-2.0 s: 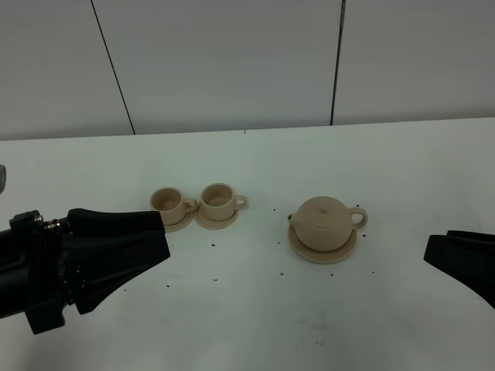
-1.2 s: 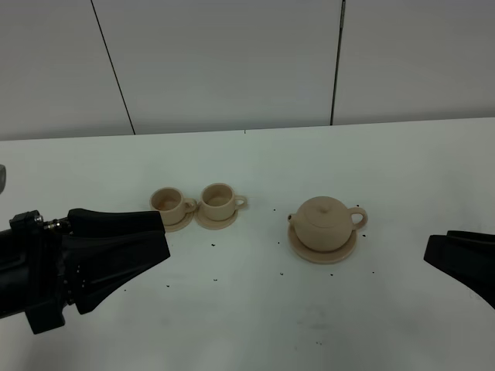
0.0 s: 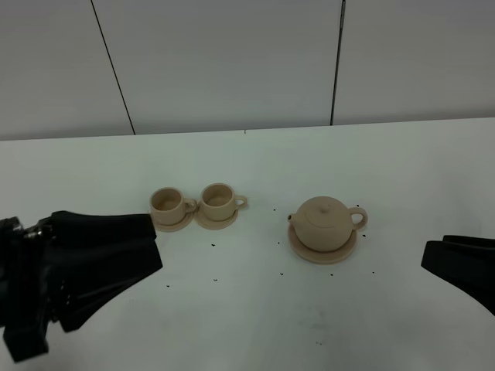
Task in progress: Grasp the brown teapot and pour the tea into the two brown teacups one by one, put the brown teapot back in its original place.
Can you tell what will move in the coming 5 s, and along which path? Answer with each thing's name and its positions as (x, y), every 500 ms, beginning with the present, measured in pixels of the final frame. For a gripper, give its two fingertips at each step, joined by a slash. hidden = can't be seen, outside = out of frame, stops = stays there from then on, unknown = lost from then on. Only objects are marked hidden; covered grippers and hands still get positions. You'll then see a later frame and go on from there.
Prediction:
left gripper: (159, 255)/(152, 226) (87, 294)/(56, 269) outside outside outside outside outside outside outside outside outside
right gripper: (424, 254)/(441, 247) (423, 256)/(440, 248) (423, 256)/(440, 248) (423, 260)/(440, 252) (422, 267)/(439, 257) (422, 267)/(439, 257) (422, 267)/(439, 257) (422, 267)/(439, 257) (422, 267)/(439, 258) (424, 262)/(442, 254) (444, 231)/(468, 228)

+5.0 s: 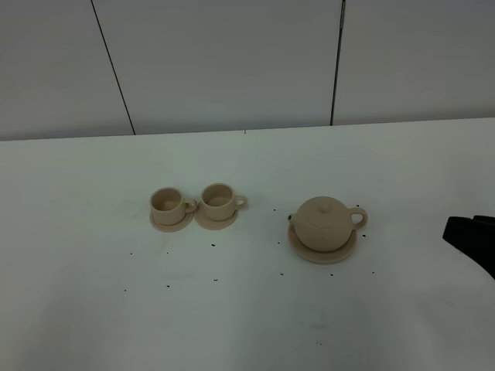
right gripper: (445, 228)/(470, 226) (477, 170)/(492, 171) (424, 110)/(432, 109) (411, 85)/(428, 77) (391, 134)/(406, 110) (369, 202)/(373, 167) (370, 205)/(370, 174) (374, 199)/(371, 174) (370, 201)/(366, 180) (358, 212)/(352, 193) (349, 218)/(343, 199)

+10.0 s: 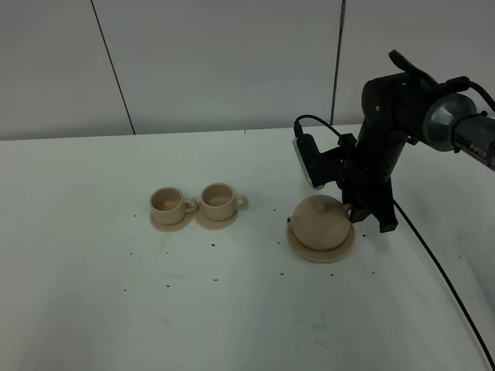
brown teapot: (322, 222) (322, 222) (322, 222) (322, 222) (320, 223) (316, 225) (315, 226) (313, 220) (310, 214) (301, 190) (296, 176)
right gripper: (353, 220)/(346, 206) (353, 219)/(347, 205) (352, 218)/(347, 206) (351, 216)/(348, 208) (350, 217)/(347, 210) (347, 219)/(344, 212) (345, 218)/(342, 211) (343, 214)/(341, 208) (341, 211)/(340, 204) (332, 194)/(333, 188) (324, 185)/(327, 180)

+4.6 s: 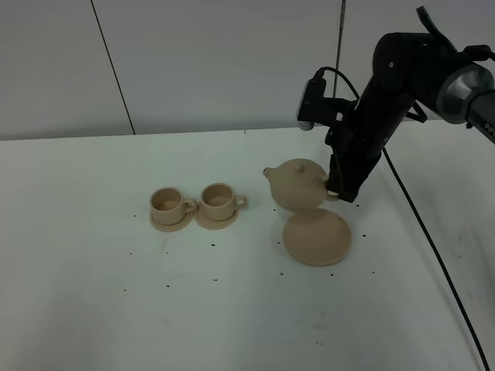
brown teapot: (299, 185) (294, 172) (269, 160) (252, 153) (250, 155) (226, 157) (209, 156) (202, 159) (200, 157) (198, 155) (195, 157)
right gripper: (330, 191)/(332, 185) (322, 182)/(325, 177) (296, 171)/(300, 166) (279, 163)/(283, 158) (278, 163)/(281, 158) (255, 163)/(258, 158) (239, 161)/(241, 155) (232, 160)/(234, 155) (230, 155)/(231, 150) (228, 151)/(229, 146) (225, 151)/(225, 145)

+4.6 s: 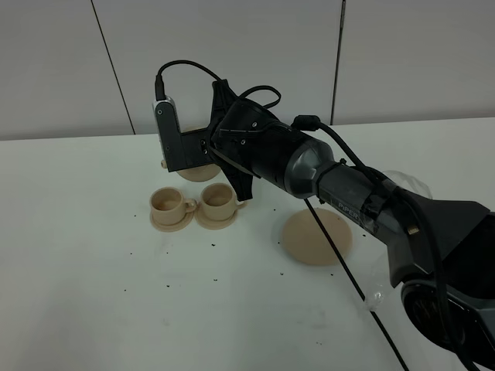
brown teapot: (198, 155) (194, 158) (191, 162) (189, 162) (188, 160) (189, 158) (193, 159) stops
right gripper: (227, 150)/(228, 145) (224, 151)/(224, 145) (220, 152)/(219, 146) (217, 150)/(216, 144) (216, 147)/(215, 141) (217, 145)/(216, 140) (220, 145)/(219, 139) (219, 145)/(217, 139) (218, 145)/(216, 139) stops

